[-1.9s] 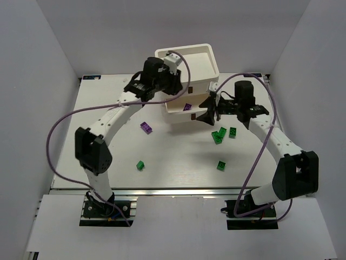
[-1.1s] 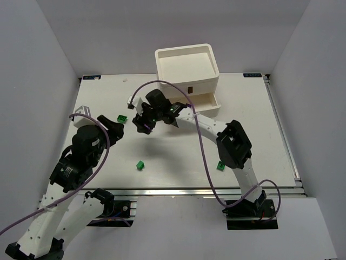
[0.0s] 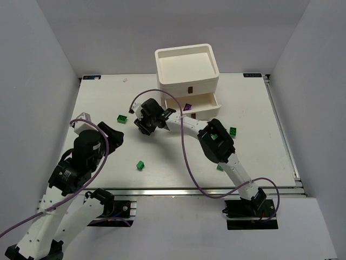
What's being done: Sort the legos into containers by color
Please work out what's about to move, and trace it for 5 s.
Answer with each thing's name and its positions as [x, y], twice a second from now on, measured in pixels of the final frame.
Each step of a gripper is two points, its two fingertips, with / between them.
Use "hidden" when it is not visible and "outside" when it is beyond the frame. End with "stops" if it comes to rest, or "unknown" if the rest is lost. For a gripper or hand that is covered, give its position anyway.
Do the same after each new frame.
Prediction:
white drawer with brown handle: [191, 108] [191, 108] [191, 108] [191, 108] [191, 108] [189, 102] [188, 99] [188, 99] [188, 99] [188, 98] [187, 96]
long purple lego brick: hidden [159, 94] [174, 99] [177, 105] [176, 107] hidden hidden hidden hidden hidden hidden
robot's left gripper: [112, 139]/[122, 132] [116, 142]/[126, 136] [130, 138]/[140, 134] [132, 136]/[142, 133] [133, 136]/[143, 132] [134, 135]/[145, 131] stops
robot's right gripper: [143, 133]/[145, 128] [152, 105]/[154, 98] [179, 105]/[180, 99] [181, 98]/[181, 97] [188, 121]/[188, 121] [187, 106]/[187, 106] [187, 103]/[187, 103] [192, 122]/[197, 119] [184, 115]/[194, 116] [183, 108]/[191, 109] [186, 107]/[186, 107]

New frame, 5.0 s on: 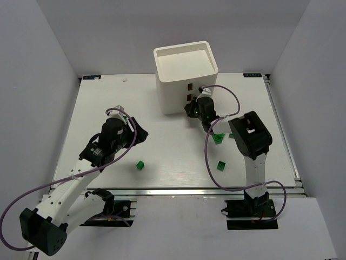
white drawer with brown handle: [187, 107] [191, 114] [192, 115] [192, 115] [192, 115] [192, 115] [193, 115] [193, 113] stops
small green lego brick: [141, 165] [141, 165] [141, 165] [141, 165] [141, 165] hidden hidden hidden [197, 112] stops
robot's left gripper: [135, 137]/[147, 133] [135, 138]/[147, 134] [136, 152]/[150, 149] [134, 160]/[150, 158] [142, 167]/[146, 167] [161, 132]/[165, 131] [178, 111]/[181, 109] [179, 111]/[186, 102] [167, 107]/[176, 100] [132, 133]/[146, 124] [128, 137]/[142, 128]
robot's right gripper: [186, 107]/[186, 107] [195, 120]/[195, 120] [185, 125]/[195, 122] [193, 132]/[197, 125] [205, 122]/[210, 116] [215, 116]/[215, 116] [220, 113]/[220, 113] [217, 117]/[223, 112] [216, 123]/[225, 118] [226, 126]/[236, 125] [228, 133]/[238, 133]

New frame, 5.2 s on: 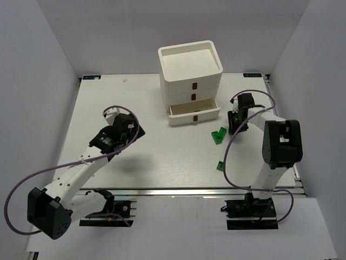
green lego brick: hidden hidden hidden [122, 119] [122, 119] [123, 118] [129, 116] [164, 107] [183, 100] hidden [183, 107]
green lego brick: hidden [219, 109] [207, 104] stops
robot's left gripper: [126, 139]/[140, 130] [120, 139]/[133, 129] [122, 129]/[133, 118] [121, 120]/[130, 109] [119, 119]/[128, 109] [119, 122]/[127, 113] [122, 118]/[126, 114] [162, 103]/[166, 102] [182, 97]/[186, 100] [188, 102]/[192, 108] [187, 101]/[189, 102]
robot's right gripper: [230, 133]/[236, 132] [217, 112]/[221, 108] [201, 104]/[204, 98] [202, 100]/[205, 96] [205, 108]/[209, 101] [207, 109]/[212, 103] [210, 112]/[214, 107] [216, 108]/[216, 108] [217, 109]/[218, 108] [219, 112]/[224, 108] [219, 123]/[219, 123]

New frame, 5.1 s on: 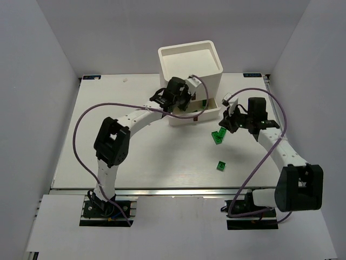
green lego brick: [222, 132] [222, 132] [222, 132] [222, 132] [220, 125] [210, 105] [193, 101] [190, 106] [188, 109] stops
robot's left gripper: [187, 100]/[188, 101] [160, 109]/[172, 110] [154, 120]/[166, 119] [152, 120]/[164, 119] [155, 123]/[166, 122] [155, 124]/[167, 123] [154, 125]/[165, 123] [154, 125]/[166, 124] [158, 127]/[164, 126] [155, 129]/[166, 127] [155, 129]/[166, 127]
robot's right gripper: [219, 123]/[219, 123] [216, 131]/[228, 130] [218, 130]/[228, 134] [220, 129]/[227, 132] [221, 127]/[226, 130] [203, 101]/[206, 97] [190, 104]/[190, 98] [190, 109]/[189, 98] [207, 118]/[213, 114] [213, 138]/[223, 131] [216, 140]/[220, 137]

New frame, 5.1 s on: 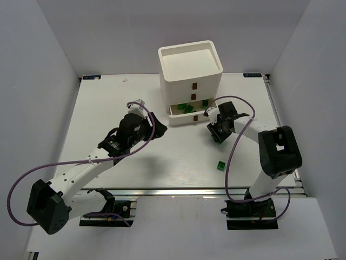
long green lego brick: [218, 138] [199, 107] hidden [205, 103] [205, 103] [205, 103] [205, 103] [204, 102] [204, 102] [204, 102] hidden
square green lego brick: [221, 166] [221, 166] [221, 166] [221, 166] [221, 166] hidden hidden hidden hidden [175, 113] hidden
robot's left gripper: [155, 129]/[166, 127] [157, 130]/[167, 129] [157, 130]/[168, 128] [177, 127]/[177, 127] [174, 131]/[180, 131] [170, 133]/[177, 134] [167, 134]/[174, 135] [160, 132]/[168, 132] [153, 133]/[162, 132] [154, 134]/[162, 133] [152, 132]/[160, 131]
robot's right gripper: [216, 140]/[220, 137] [203, 114]/[204, 108] [198, 108]/[199, 96] [202, 109]/[203, 106] [215, 161]/[215, 148] [217, 170]/[221, 158] [217, 163]/[219, 157] [189, 106]/[191, 101] [185, 105]/[189, 100] [188, 105]/[189, 104] [192, 128]/[192, 128]

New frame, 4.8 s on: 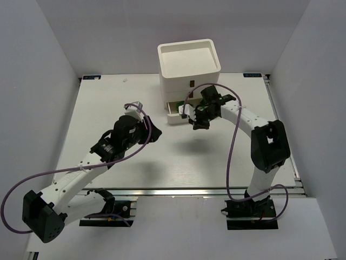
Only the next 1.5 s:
white drawer with brown handle: [192, 110] [192, 108] [190, 103] [190, 103]
robot's left gripper: [152, 132]/[161, 131] [148, 132]/[160, 130] [145, 132]/[160, 129] [144, 129]/[160, 127]
robot's right gripper: [193, 129]/[193, 129] [193, 115]/[193, 115] [193, 107]/[193, 107] [188, 110]/[195, 100]

